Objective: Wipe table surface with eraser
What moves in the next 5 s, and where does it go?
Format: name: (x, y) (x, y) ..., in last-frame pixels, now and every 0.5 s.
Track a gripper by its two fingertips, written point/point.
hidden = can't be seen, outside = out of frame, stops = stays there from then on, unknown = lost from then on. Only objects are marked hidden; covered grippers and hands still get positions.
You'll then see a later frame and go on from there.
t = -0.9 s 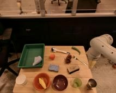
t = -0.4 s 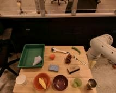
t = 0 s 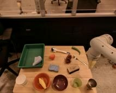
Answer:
robot's right gripper: (89, 68)/(86, 55) (89, 68)/(86, 55) (89, 68)/(86, 55) (89, 68)/(86, 55) (89, 68)/(86, 55) (88, 71)/(81, 59) (86, 74)/(78, 62) (86, 74)/(78, 62) (84, 72)/(77, 60) (81, 72)/(74, 61) (79, 72)/(71, 61)

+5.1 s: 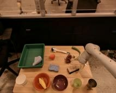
wooden eraser with black felt: (73, 69) (73, 69) (73, 69) (73, 70) (74, 71) (74, 71) (74, 70) (73, 70) (74, 73) (78, 71) (73, 69)
robot's right gripper: (79, 72)/(71, 62) (79, 73)/(72, 63) (79, 74)/(71, 64) (77, 72)/(73, 67) (76, 70)/(75, 69) (76, 69)/(75, 68) (75, 68)/(74, 68) (72, 68)/(71, 67) (75, 71)/(75, 70) (79, 69)/(79, 68) (74, 67)/(73, 66)

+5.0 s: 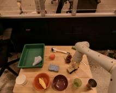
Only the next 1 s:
wooden eraser with black felt: (73, 69) (75, 70) (77, 72)
robot's right gripper: (74, 67)/(73, 66) (71, 70)/(71, 69) (78, 70)/(77, 70)

